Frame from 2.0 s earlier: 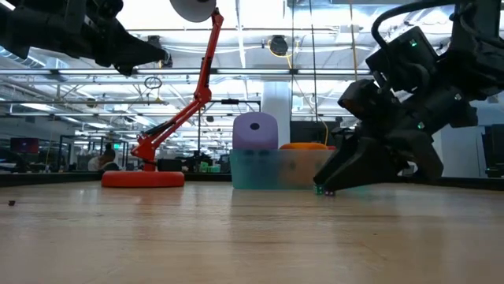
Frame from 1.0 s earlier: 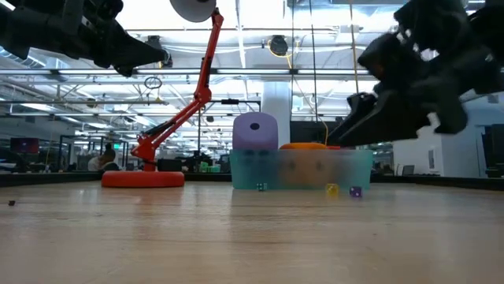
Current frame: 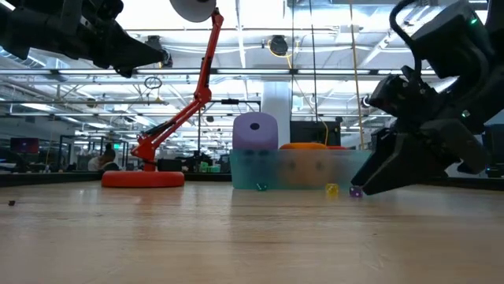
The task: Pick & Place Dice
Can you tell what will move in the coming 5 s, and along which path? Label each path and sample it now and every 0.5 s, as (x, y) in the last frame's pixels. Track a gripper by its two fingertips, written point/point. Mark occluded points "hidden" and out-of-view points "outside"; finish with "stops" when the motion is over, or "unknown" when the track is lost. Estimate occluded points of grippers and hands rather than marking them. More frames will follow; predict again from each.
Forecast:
robot's right gripper: (356, 195)/(348, 188) (355, 196)/(347, 189) (354, 209)/(345, 202) (363, 218)/(355, 210) (359, 214)/(356, 210) (341, 140)/(338, 140) (369, 30)/(366, 33) (374, 55)/(372, 57) (369, 55)/(367, 57) (337, 124)/(338, 123) (329, 152)/(331, 145)

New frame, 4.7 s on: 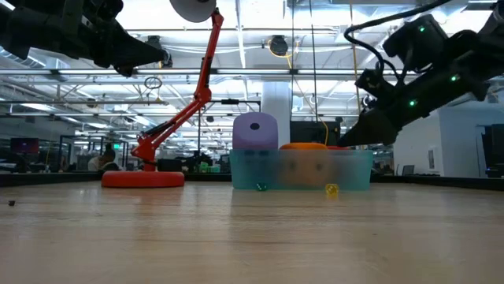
robot's left gripper: (165, 55)/(164, 54) (165, 55)/(164, 54) (167, 53)/(167, 52) (234, 48)/(234, 48) (316, 71)/(316, 71) (339, 95)/(339, 95) (328, 109)/(329, 109) (307, 84)/(307, 84) (205, 51)/(205, 51) (161, 62)/(161, 62) (144, 65)/(144, 65)
robot's right gripper: (336, 145)/(337, 144) (328, 150)/(330, 140) (328, 148)/(329, 138) (324, 136)/(326, 120) (324, 134)/(326, 117) (320, 125)/(323, 108) (317, 110)/(321, 94) (319, 111)/(326, 98) (343, 35)/(335, 51) (336, 57)/(330, 69) (367, 48)/(359, 61)

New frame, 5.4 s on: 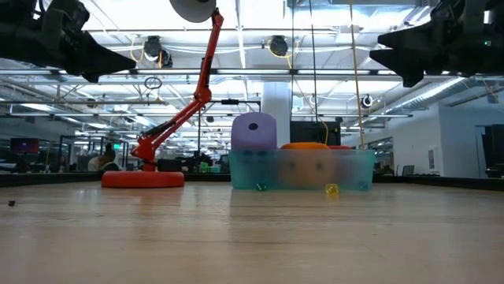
small yellow die: (332, 189) (332, 189) (332, 189) (332, 189) (332, 189) (332, 189) (332, 189) hidden hidden hidden (369, 35)
robot's right gripper: (377, 50)/(370, 61) (375, 58)/(370, 65) (373, 62)/(373, 62) (352, 69)/(345, 71) (342, 179)/(343, 174) (317, 191)/(324, 185) (319, 196)/(327, 192) (321, 200)/(325, 199) (307, 160)/(309, 161) (324, 27)/(322, 30) (367, 40)/(366, 42)

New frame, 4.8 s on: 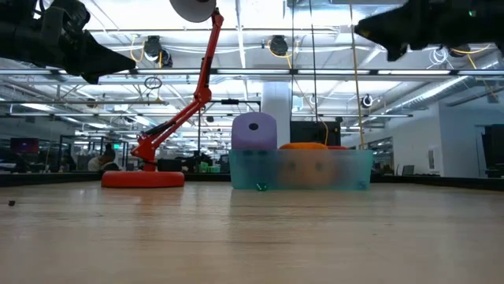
small yellow die: (364, 32) (378, 41) (386, 47) hidden hidden hidden hidden hidden hidden hidden hidden
robot's left gripper: (136, 65)/(136, 64) (136, 65)/(136, 64) (136, 63)/(136, 62) (136, 63)/(136, 63) (136, 63)/(136, 63) (136, 63)/(136, 63) (136, 63)/(136, 62) (136, 64)/(136, 63) (136, 64)/(136, 63) (136, 64)/(136, 64) (130, 57)/(128, 56)
robot's right gripper: (353, 25)/(351, 28) (382, 44)/(380, 47) (365, 47)/(364, 50) (333, 122)/(334, 122) (324, 136)/(328, 133) (329, 139)/(327, 125) (329, 131)/(330, 126) (323, 80)/(324, 80) (357, 43)/(357, 43) (371, 45)/(371, 45) (377, 57)/(377, 57)

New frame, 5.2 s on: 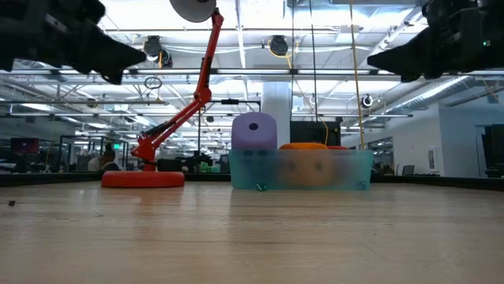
small green die: (261, 187) (261, 187) (261, 187) (268, 187) (298, 185) (306, 186) (310, 189) (310, 189) (308, 189) (305, 189) (302, 190)
robot's left gripper: (144, 56)/(143, 55) (203, 98)/(202, 98) (248, 157)/(248, 158) (266, 176)/(266, 176) (272, 189)/(272, 189) (268, 138)/(268, 138) (205, 28)/(205, 28) (159, 24)/(159, 23) stops
robot's right gripper: (368, 63)/(368, 63) (344, 94)/(344, 94) (334, 94)/(334, 94) (333, 89)/(333, 89) (333, 89)/(333, 89) (334, 90)/(334, 90) (332, 106)/(332, 106) (304, 153)/(301, 148) (304, 186)/(299, 178) (305, 193)/(301, 185) (316, 198)/(309, 195)

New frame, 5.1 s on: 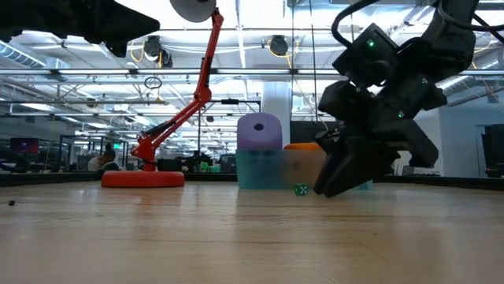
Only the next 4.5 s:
robot's right gripper: (319, 199)/(312, 196) (299, 181)/(293, 175) (298, 183)/(292, 176) (297, 204)/(290, 195) (303, 209)/(299, 204) (294, 138)/(292, 138) (340, 26)/(338, 28) (380, 48)/(377, 50) (366, 66)/(365, 68) (329, 129)/(331, 128)

